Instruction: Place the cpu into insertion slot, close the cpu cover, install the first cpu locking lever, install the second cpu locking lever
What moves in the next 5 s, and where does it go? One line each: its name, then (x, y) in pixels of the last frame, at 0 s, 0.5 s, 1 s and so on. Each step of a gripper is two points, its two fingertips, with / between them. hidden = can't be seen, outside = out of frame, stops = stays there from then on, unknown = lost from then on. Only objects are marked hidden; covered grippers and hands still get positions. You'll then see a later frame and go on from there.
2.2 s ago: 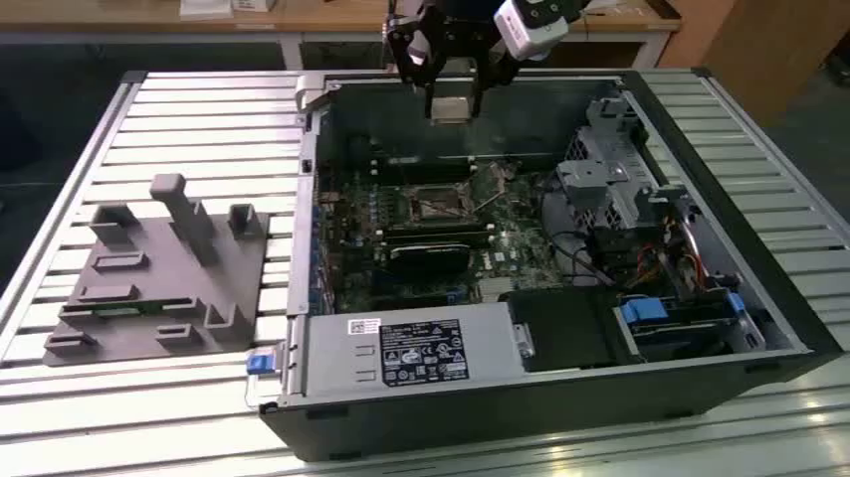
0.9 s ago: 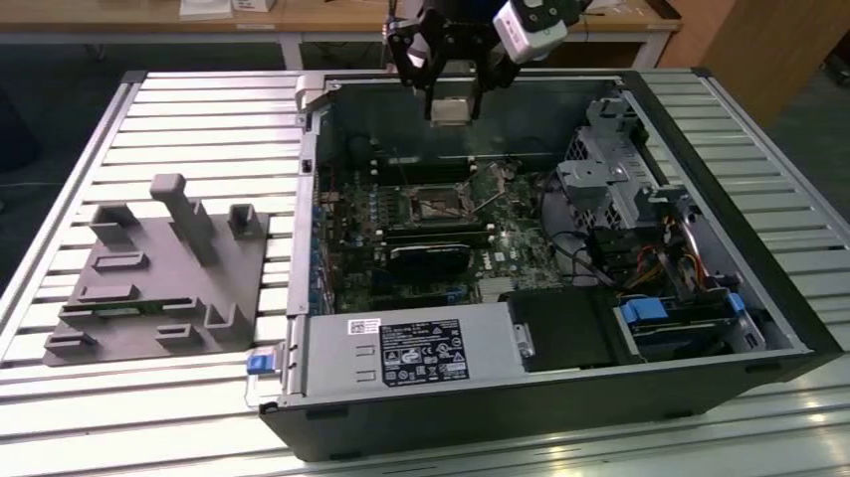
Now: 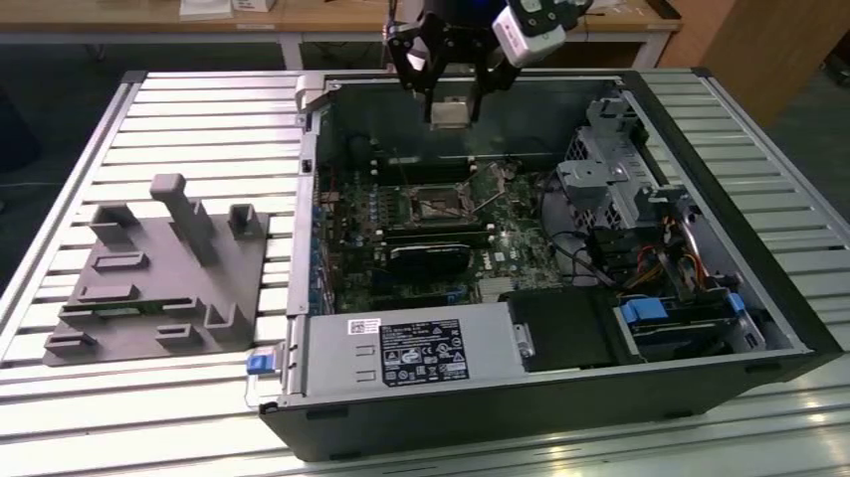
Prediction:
silver CPU chip: (450, 115) (449, 117) (449, 120) (449, 122) (449, 124) (448, 126) (448, 128) (448, 130) stops
gripper: (468, 131)/(430, 132) (468, 133)/(430, 133) (467, 135)/(430, 135) (467, 137)/(430, 138) (466, 140)/(429, 140) (466, 142)/(429, 142) (466, 144)/(429, 144) stops

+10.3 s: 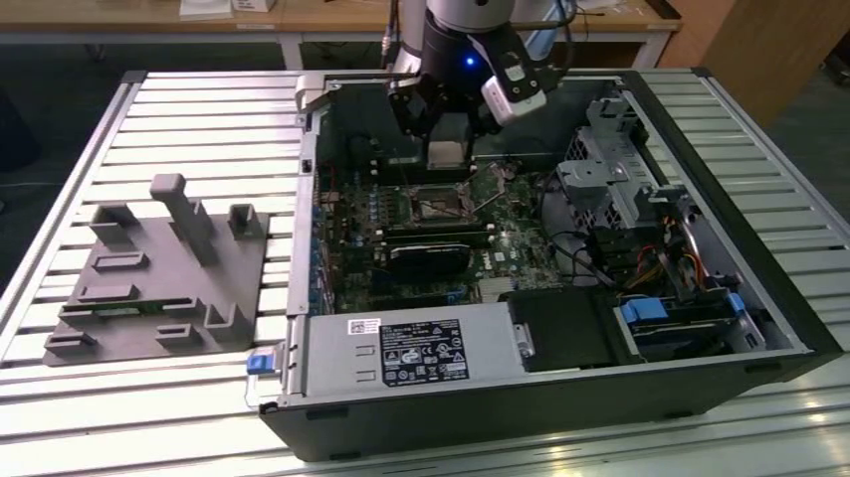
silver CPU chip: (445, 154) (445, 158) (444, 162) (444, 167) (444, 170) (444, 172) (444, 174) stops
gripper: (462, 167)/(427, 167) (461, 171)/(427, 171) (461, 175)/(427, 175) (460, 178)/(427, 179) (460, 182)/(427, 182) (459, 183)/(427, 184) stops

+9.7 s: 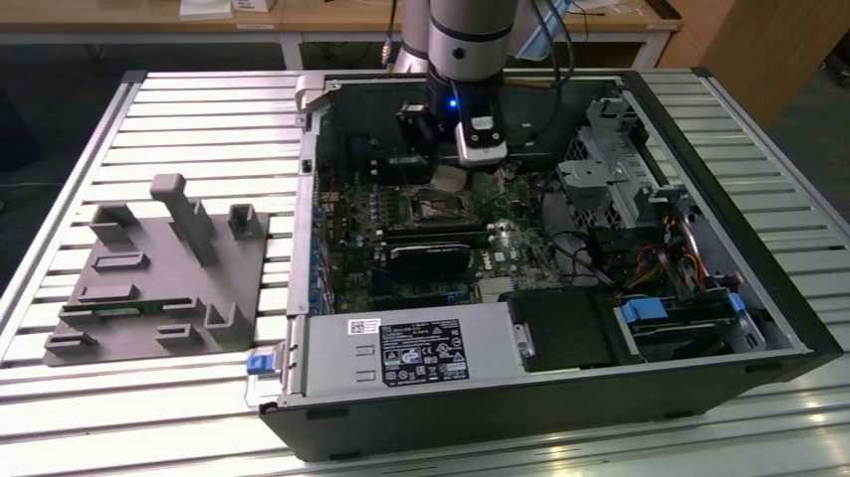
gripper: (465, 193)/(434, 184) (466, 194)/(435, 184) (466, 196)/(437, 183) (466, 197)/(439, 183) (467, 198)/(440, 183) (467, 200)/(442, 182) (467, 201)/(444, 182) (466, 203)/(446, 182) stops

